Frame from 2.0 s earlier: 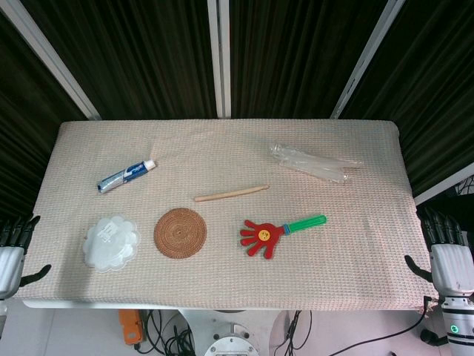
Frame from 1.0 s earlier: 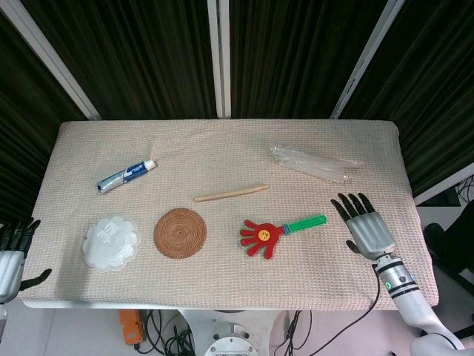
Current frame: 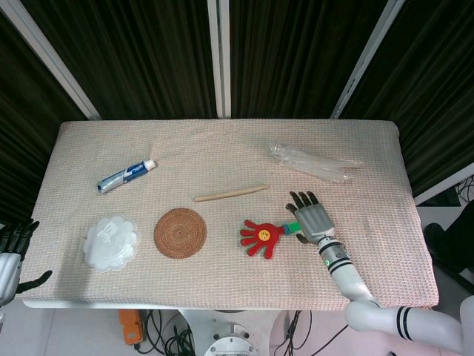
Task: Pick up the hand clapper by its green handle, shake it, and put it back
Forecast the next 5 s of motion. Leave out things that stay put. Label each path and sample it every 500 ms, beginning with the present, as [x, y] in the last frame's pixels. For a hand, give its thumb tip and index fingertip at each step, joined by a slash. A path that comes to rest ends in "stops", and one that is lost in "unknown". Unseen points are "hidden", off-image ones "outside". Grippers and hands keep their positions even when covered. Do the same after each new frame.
red hand clapper with green handle: [279, 234] [279, 234] [280, 234] [278, 232] [270, 230] [268, 228] [269, 228] [269, 228] [271, 230] [272, 229] [283, 225]
right robot hand: [298, 235]/[287, 206] [295, 234]/[288, 214] [294, 231]/[291, 220] [292, 229]/[290, 219] [286, 230]/[285, 219] [285, 231]/[284, 220] [288, 231]/[285, 220] [290, 230]/[286, 221] [292, 229]/[287, 221] [294, 226]/[290, 218] [302, 216]/[297, 210]

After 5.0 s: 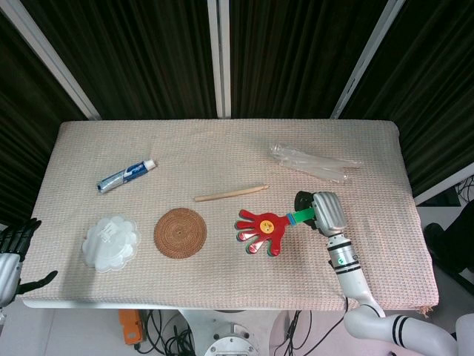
red hand clapper with green handle: [283, 225] [318, 182] [293, 210] [296, 205] [316, 182] [295, 210] [317, 182] [327, 163] [301, 202] [281, 209] [270, 221]
left robot hand: [56, 272]/[41, 221] [57, 272]/[41, 221] [58, 273]/[42, 222] [57, 273]/[41, 222] [56, 273]/[41, 222] [57, 273]/[41, 222] [55, 273]/[40, 222] [55, 273]/[39, 222] [55, 274]/[39, 223] [55, 274]/[39, 223] [49, 277]/[31, 226]
right robot hand: [302, 216]/[297, 210] [327, 191]/[321, 180] [317, 200]/[313, 192] [315, 200]/[310, 191] [324, 190]/[315, 179] [321, 200]/[316, 192] [328, 187]/[325, 176] [328, 183]/[326, 173] [320, 197]/[317, 188] [298, 204]/[295, 196] [286, 216]/[281, 207]

